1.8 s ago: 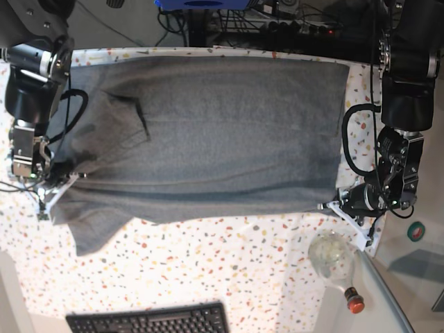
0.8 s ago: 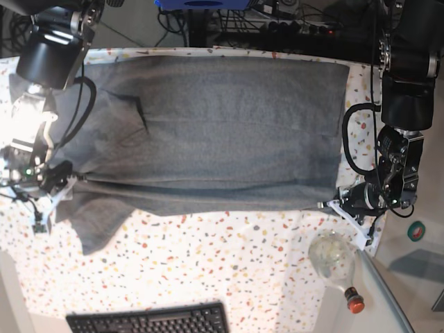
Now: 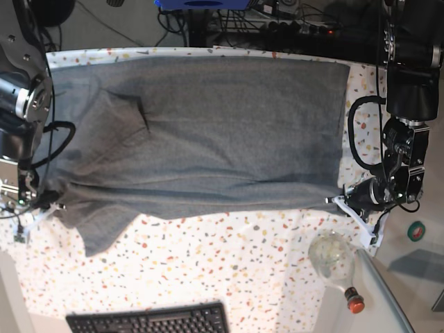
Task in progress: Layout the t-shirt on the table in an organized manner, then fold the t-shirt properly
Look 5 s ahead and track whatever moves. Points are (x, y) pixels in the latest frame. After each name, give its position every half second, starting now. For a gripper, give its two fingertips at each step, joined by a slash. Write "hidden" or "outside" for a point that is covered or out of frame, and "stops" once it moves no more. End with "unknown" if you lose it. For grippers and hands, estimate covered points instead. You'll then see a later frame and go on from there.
grey t-shirt: (183, 137) (183, 137) (182, 139) (180, 142) (178, 145) (178, 145) (178, 145) (178, 144) (176, 137) (176, 133) (176, 133)
robot's left gripper: (343, 211)/(342, 211) (342, 211)/(341, 211) (341, 211)/(340, 211) (338, 217)/(337, 217) (331, 220)/(330, 221) (330, 219)/(329, 219) (338, 213)/(337, 213) (338, 213)/(337, 213) (342, 203)/(341, 204) stops
robot's right gripper: (43, 217)/(24, 213) (51, 208)/(32, 204) (34, 214)/(34, 214) (31, 231)/(31, 231) (21, 221)/(21, 221) (36, 229)/(25, 226) (31, 214)/(19, 211) (29, 191)/(28, 191) (23, 162)/(23, 162) (23, 179)/(13, 177) (34, 199)/(17, 194)

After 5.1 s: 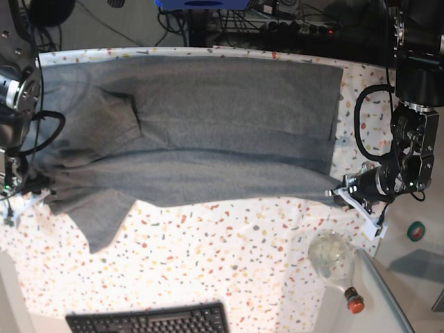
grey t-shirt: (176, 133) (176, 133) (176, 135) (176, 139) (176, 143) (177, 144) stops
robot's left gripper: (339, 203)/(338, 203) (339, 205)/(338, 205) (339, 205)/(339, 205) (341, 220)/(340, 220) (341, 222)/(340, 222) (340, 221)/(339, 221) (340, 221)/(339, 221) (340, 220)/(339, 221) (340, 215)/(339, 216) stops
robot's right gripper: (37, 202)/(20, 196) (44, 199)/(27, 194) (37, 196)/(36, 196) (28, 216)/(27, 215) (34, 219)/(32, 219) (54, 202)/(53, 202) (69, 186)/(68, 186) (68, 185)/(54, 184) (59, 217)/(37, 217) (66, 212)/(44, 214) (73, 204)/(52, 207)

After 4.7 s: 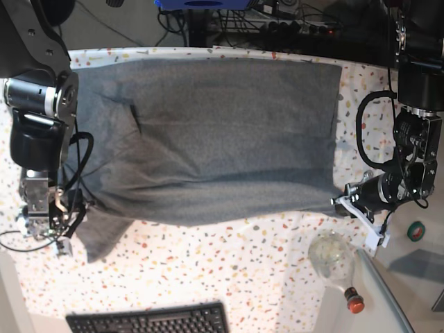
grey t-shirt: (180, 143) (180, 143) (180, 143) (179, 143) (178, 144) (178, 144) (177, 145) (175, 141) (173, 131) (172, 122) (172, 118)
robot's left gripper: (340, 213)/(339, 213) (340, 213)/(339, 213) (340, 213)/(339, 213) (340, 216)/(339, 216) (338, 222)/(337, 222) (344, 224)/(343, 225) (339, 224)/(338, 224) (338, 201)/(337, 201) (336, 184)/(335, 184) (345, 164)/(344, 164) (352, 144)/(351, 144)
robot's right gripper: (74, 212)/(52, 215) (70, 206)/(53, 208) (59, 206)/(58, 206) (63, 230)/(62, 230) (51, 231)/(50, 231) (50, 235)/(49, 235) (42, 240)/(42, 240) (39, 226)/(38, 227) (29, 212)/(28, 212) (23, 195)/(23, 195) (18, 169)/(17, 169)

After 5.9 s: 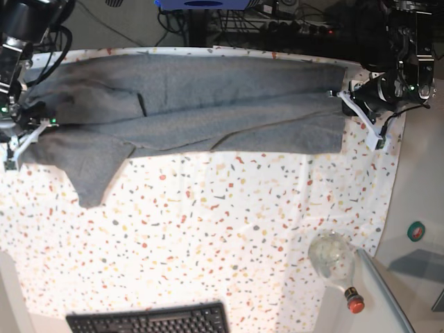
grey t-shirt: (172, 111) (172, 111) (173, 111) (173, 111) (174, 109) (175, 107) (176, 106) (176, 106) (176, 106) (182, 109) (215, 119)
robot's left gripper: (348, 114)/(346, 114) (397, 128)/(359, 135) (411, 120)/(411, 120) (414, 107)/(414, 107) (418, 112)/(418, 112) (402, 136)/(402, 136) (384, 131)/(384, 131) (367, 136)/(339, 130) (342, 115)/(317, 111) (320, 113)/(318, 113) (373, 151)/(371, 150)
robot's right gripper: (32, 145)/(22, 145) (32, 196)/(15, 193) (83, 220)/(69, 217) (82, 209)/(82, 209) (54, 208)/(53, 208) (67, 123)/(66, 123) (75, 94)/(74, 94) (71, 122)/(48, 119) stops

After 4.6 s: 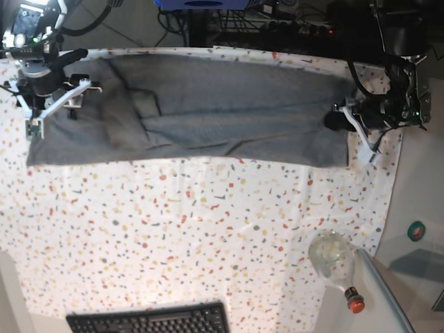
grey t-shirt: (186, 110) (223, 121) (187, 117) stops
robot's left gripper: (331, 126)/(329, 126) (364, 144)/(362, 143) (258, 137)/(256, 136) (240, 140)/(238, 139) (238, 134)/(236, 133) (232, 146)/(207, 129) (153, 147)/(136, 117) (390, 134)/(390, 134) (365, 121)/(365, 121) (326, 133)/(326, 133) (310, 123)/(310, 123)
robot's right gripper: (70, 123)/(47, 120) (71, 123)/(48, 120) (71, 126)/(48, 123) (70, 126)/(48, 123) (70, 126)/(48, 123) (70, 126)/(48, 123) (71, 126)/(48, 123) (61, 161)/(37, 151) (65, 131)/(51, 117) (105, 123)/(88, 114) (92, 121)/(91, 120)

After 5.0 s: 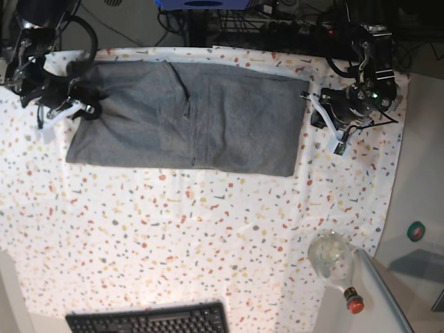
grey t-shirt: (185, 117) (164, 125) (198, 123) (208, 121) (211, 121) (211, 122) (213, 121) (215, 121) stops
robot's left gripper: (310, 123)/(310, 123) (256, 123)/(256, 122) (251, 123)/(250, 123) (256, 121)/(255, 121) (260, 122)/(259, 121) (370, 87)/(370, 87) (397, 59)/(397, 59) (396, 63)/(396, 63) stops
robot's right gripper: (92, 121)/(91, 120) (95, 151)/(93, 150) (181, 135)/(179, 135) (204, 146)/(202, 145) (222, 137)/(220, 137) (234, 132)/(232, 132) (235, 140)/(233, 140) (238, 139)/(236, 138) (247, 135)/(245, 134) (260, 136)/(238, 136) (309, 119)/(288, 130)

